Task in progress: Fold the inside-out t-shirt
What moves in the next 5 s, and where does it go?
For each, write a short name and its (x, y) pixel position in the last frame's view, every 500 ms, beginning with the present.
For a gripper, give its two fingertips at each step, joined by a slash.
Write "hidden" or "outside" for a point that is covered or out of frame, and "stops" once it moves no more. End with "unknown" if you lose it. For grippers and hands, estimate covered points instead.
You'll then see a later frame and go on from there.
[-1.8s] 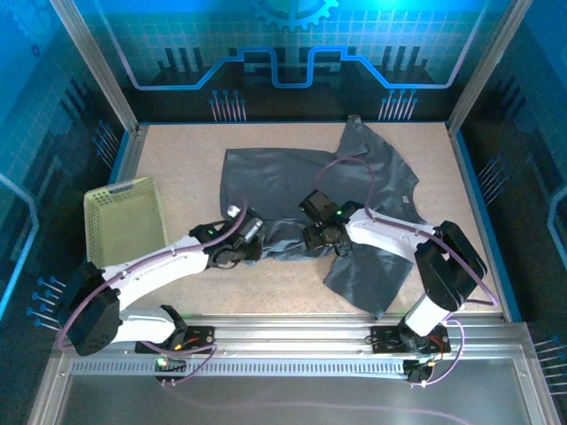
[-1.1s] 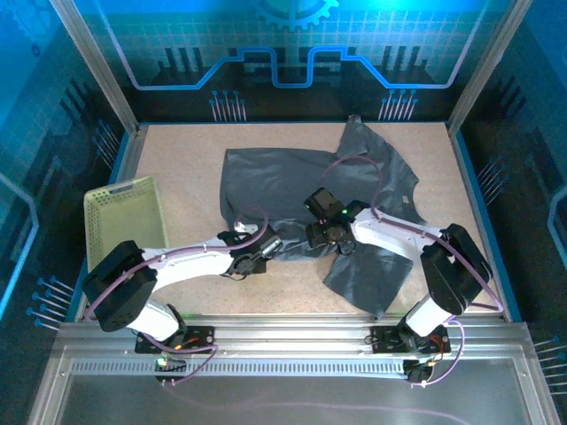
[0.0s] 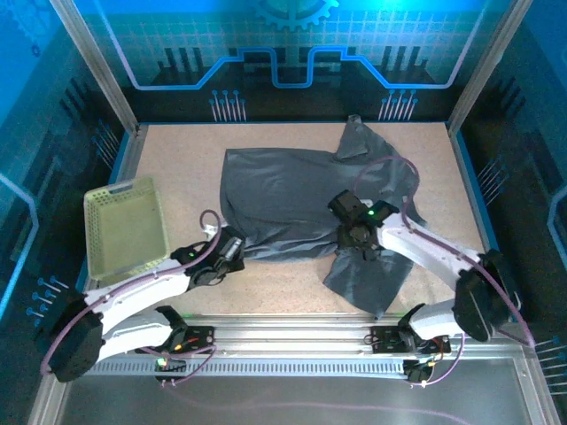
dark gray t-shirt: (329, 212) (321, 210) (316, 202) (312, 196) (311, 194) (313, 192) (319, 189) (322, 195) stops
robot's left gripper: (233, 256)/(234, 256) (202, 238)/(202, 238) (198, 224)/(198, 223) (204, 219)/(204, 218) (206, 216)/(206, 216) (213, 216)/(214, 215) (221, 214)/(223, 213) (216, 225)/(230, 219) (235, 236)/(252, 230) (243, 232)/(252, 228) (242, 228)/(243, 228)
robot's right gripper: (348, 240)/(373, 240) (359, 277)/(383, 279) (323, 251)/(344, 252) (317, 268)/(340, 262) (315, 285)/(336, 278) (363, 255)/(364, 255) (439, 219)/(440, 219) (418, 210)/(419, 211) (412, 208)/(413, 209) (412, 212)/(412, 212) (423, 208)/(423, 208)

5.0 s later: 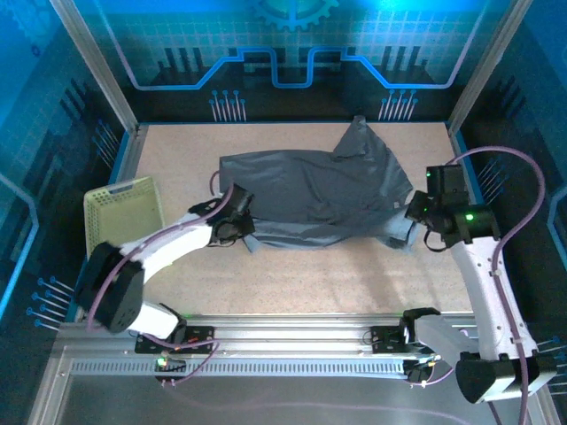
dark gray t-shirt: (322, 194) (328, 175) (346, 230) (317, 241) (310, 224) (303, 212) (296, 196) (305, 174) (323, 178) (308, 199) (296, 211)
robot's left gripper: (242, 227)/(242, 227) (203, 165)/(204, 165) (146, 148)/(147, 149) (206, 126)/(207, 126) (224, 155)/(224, 155) (215, 141)/(216, 141) (196, 121)/(196, 121) (169, 98)/(170, 98) (115, 126)/(116, 126) (144, 87)/(144, 87) (200, 133)/(200, 133)
robot's right gripper: (424, 207)/(424, 208) (494, 148)/(495, 148) outside (453, 84)/(454, 85) (378, 109)/(379, 109) (371, 113)/(371, 113) (372, 98)/(372, 98) (429, 60)/(430, 60) (551, 101)/(552, 101) (485, 28)/(486, 28) (394, 93)/(395, 93)

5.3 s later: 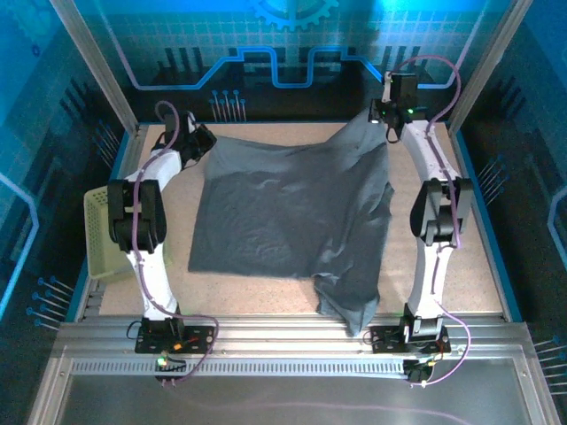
robot's left gripper: (212, 139)/(212, 139) (206, 134)/(219, 122) (206, 160)/(224, 147) (214, 208)/(228, 195) (209, 210)/(222, 196) (208, 202)/(229, 188) (210, 230)/(228, 216) (224, 218)/(241, 204) (204, 235)/(223, 221) (204, 244)/(219, 232) (185, 244)/(201, 230)
robot's right gripper: (378, 108)/(378, 108) (366, 95)/(387, 97) (374, 137)/(397, 143) (356, 200)/(374, 209) (377, 180)/(393, 190) (368, 190)/(388, 198) (360, 233)/(378, 242) (387, 208)/(403, 219) (364, 240)/(385, 246) (357, 268)/(378, 272) (333, 265)/(355, 262)

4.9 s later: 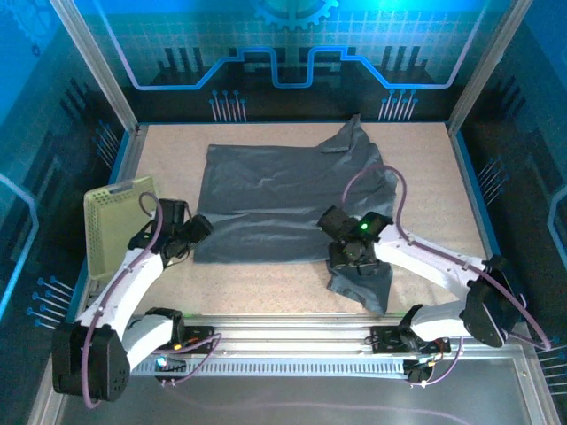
dark gray t-shirt: (301, 208) (301, 208) (301, 208) (301, 208) (301, 208) (301, 208) (301, 203) (300, 192) (298, 188) stops
robot's left gripper: (188, 242)/(205, 227) (192, 255)/(203, 244) (193, 254)/(202, 245) (192, 263)/(202, 253) (195, 266)/(199, 262) (196, 260)/(197, 260) (195, 239)/(196, 238) (197, 216)/(198, 216) (200, 197)/(200, 197) (196, 196)/(210, 185) (199, 223)/(213, 214)
robot's right gripper: (340, 259)/(362, 257) (328, 281)/(346, 277) (326, 290)/(341, 286) (330, 291)/(342, 288) (331, 291)/(339, 289) (353, 283)/(354, 282) (352, 262)/(352, 262) (359, 216)/(360, 216) (358, 176)/(358, 176) (349, 182)/(367, 172) (343, 240)/(366, 231)

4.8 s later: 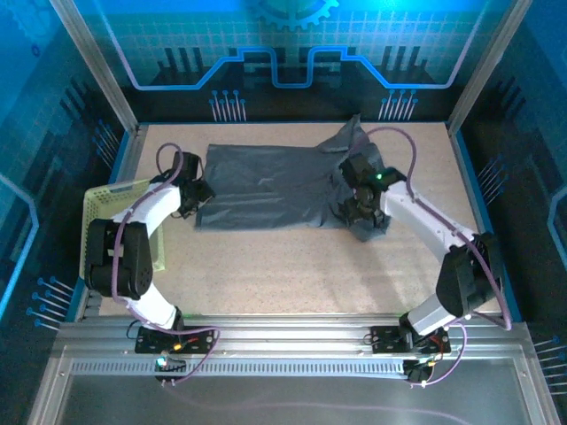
robot's left gripper: (191, 208)/(207, 196) (203, 222)/(214, 215) (196, 219)/(201, 215) (193, 220)/(200, 214) (193, 220)/(200, 215) (191, 220)/(197, 215) (191, 220)/(197, 214) (191, 220)/(197, 214) (190, 220)/(195, 215) (189, 218)/(190, 217) (177, 221)/(187, 211)
robot's right gripper: (356, 215)/(379, 208) (353, 231)/(374, 225) (390, 216)/(402, 217) (357, 203)/(377, 203) (354, 196)/(358, 196) (378, 161)/(379, 161) (372, 181)/(392, 184) (360, 234)/(375, 236) (380, 231)/(381, 231) (400, 230)/(401, 230) (401, 219)/(422, 224)

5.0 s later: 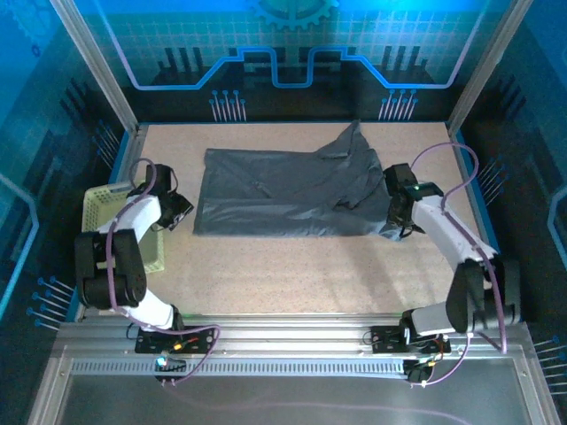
robot's left gripper: (177, 220)/(187, 210) (228, 214)/(239, 206) (205, 226)/(217, 216) (215, 210)/(229, 201) (214, 214)/(228, 204) (212, 217)/(227, 208) (211, 217)/(226, 207) (211, 217)/(226, 207) (206, 218)/(222, 208) (212, 224)/(227, 214) (204, 252)/(218, 240)
robot's right gripper: (401, 219)/(421, 224) (369, 216)/(387, 223) (387, 230)/(406, 240) (345, 211)/(361, 212) (345, 192)/(358, 191) (339, 178)/(357, 177) (340, 200)/(352, 200) (340, 188)/(340, 188) (330, 174)/(345, 171) (360, 207)/(375, 210) (380, 239)/(395, 247)

